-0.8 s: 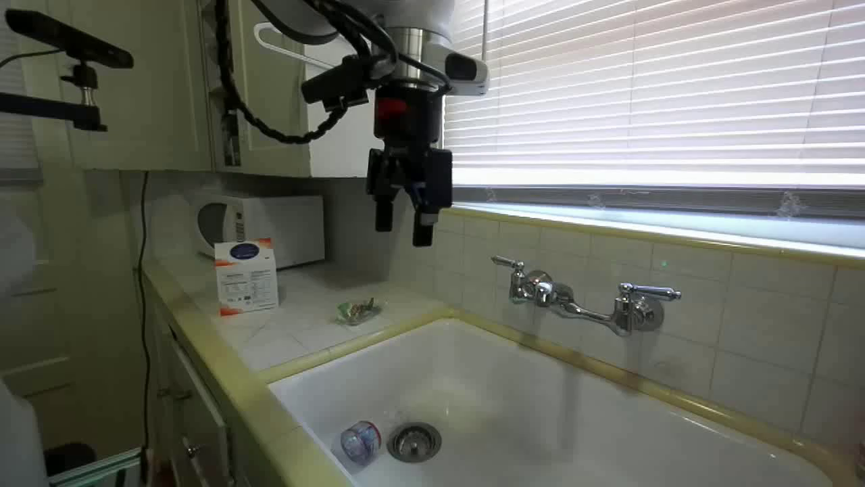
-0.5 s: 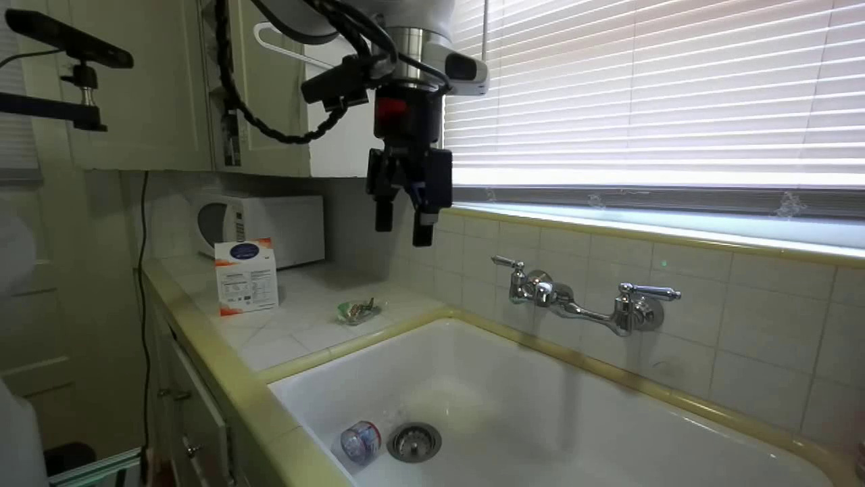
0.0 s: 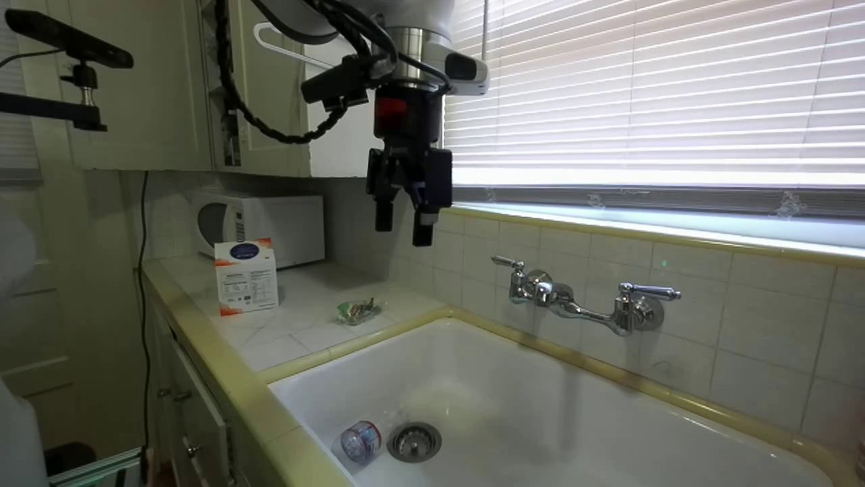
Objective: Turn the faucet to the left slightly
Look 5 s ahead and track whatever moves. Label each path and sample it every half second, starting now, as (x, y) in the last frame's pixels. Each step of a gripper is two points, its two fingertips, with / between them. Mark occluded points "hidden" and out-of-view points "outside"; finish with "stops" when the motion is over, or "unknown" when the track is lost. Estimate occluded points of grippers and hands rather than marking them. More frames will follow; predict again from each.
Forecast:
chrome faucet spout: (553, 294) (553, 294) (553, 294) (553, 294) (553, 294) (553, 294) (553, 294) (553, 293) (548, 292) (538, 289) (529, 285)
gripper: (422, 246)/(385, 233) (422, 246)/(385, 233) (463, 252)/(424, 240) (535, 244)/(509, 239) (577, 268)/(576, 268) (584, 276)/(583, 276) (572, 278)/(572, 278) (564, 291)/(564, 291) (556, 295)/(556, 295) (528, 291)/(527, 291) (507, 285)/(506, 285)

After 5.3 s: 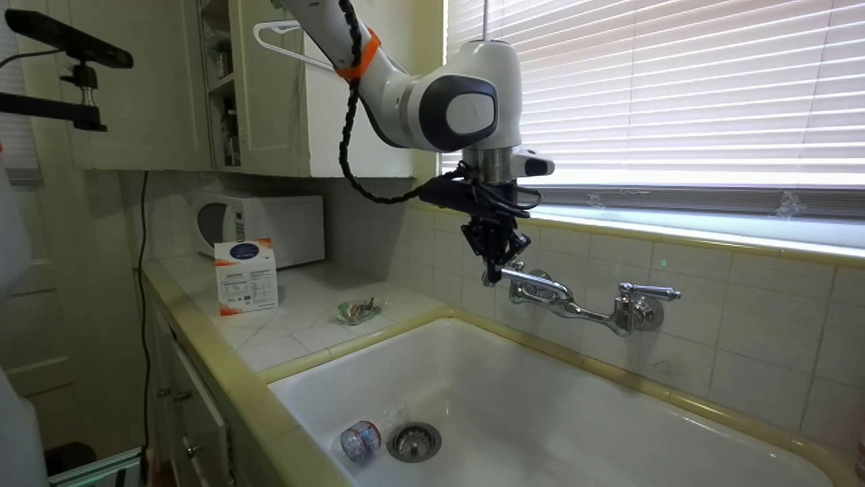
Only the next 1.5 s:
gripper: (494, 281)/(494, 281) (508, 273)/(507, 273) (529, 231)/(501, 233) (514, 187)/(467, 189)

